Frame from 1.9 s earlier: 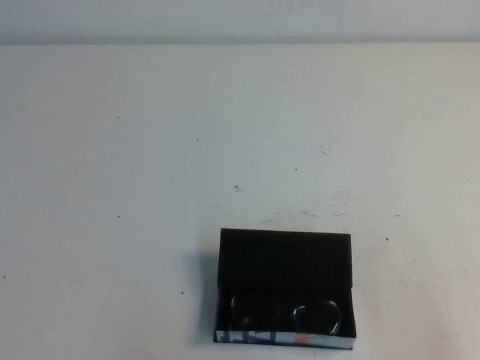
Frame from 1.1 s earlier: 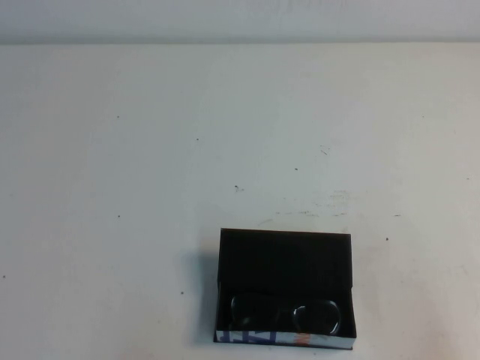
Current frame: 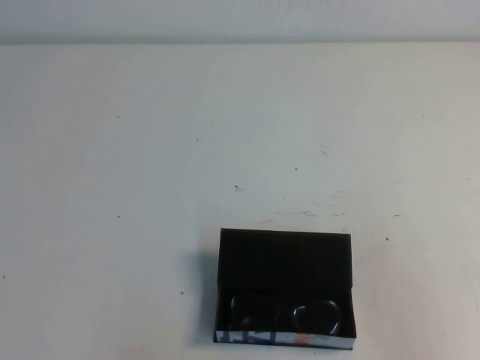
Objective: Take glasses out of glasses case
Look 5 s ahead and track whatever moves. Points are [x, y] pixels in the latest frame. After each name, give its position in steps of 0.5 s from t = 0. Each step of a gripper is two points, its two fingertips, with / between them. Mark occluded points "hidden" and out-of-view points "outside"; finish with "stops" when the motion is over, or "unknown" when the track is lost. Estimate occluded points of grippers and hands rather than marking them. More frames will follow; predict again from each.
black-framed glasses: [285, 315] [285, 315] [285, 315] [285, 315] [285, 315] [285, 315] [285, 315] [285, 315] [285, 313] [289, 307] [320, 265]
robot's right gripper: outside outside outside [417, 20]/[417, 20] [393, 121]/[393, 121] [304, 266]/[304, 263] [284, 304]/[286, 278] [279, 319]/[281, 295] [280, 321]/[282, 302] [284, 313]/[284, 311] [290, 291]/[290, 289]

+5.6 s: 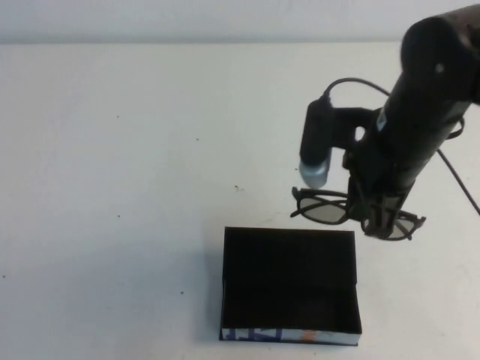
black-framed glasses: [358, 214] [442, 255] [430, 259] [419, 281] [420, 270] [424, 239] [428, 225] [427, 230] [420, 249] [414, 271] [416, 273]
robot's right gripper: [353, 217]/[353, 215] [443, 254]/[443, 252] [432, 258]/[433, 257] [415, 277]/[416, 277] [414, 273]/[415, 273] [424, 231]/[425, 230] [428, 221]/[429, 221] [428, 221]/[429, 221] [419, 240]/[420, 240] [418, 257]/[421, 257] [414, 250]/[428, 250]

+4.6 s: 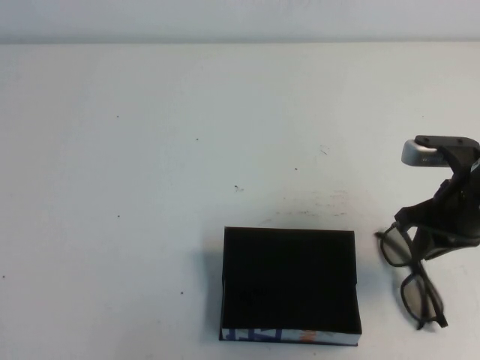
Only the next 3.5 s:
robot's right gripper: [417, 256]/[422, 256] [417, 240]/[430, 239] outside outside outside outside outside outside

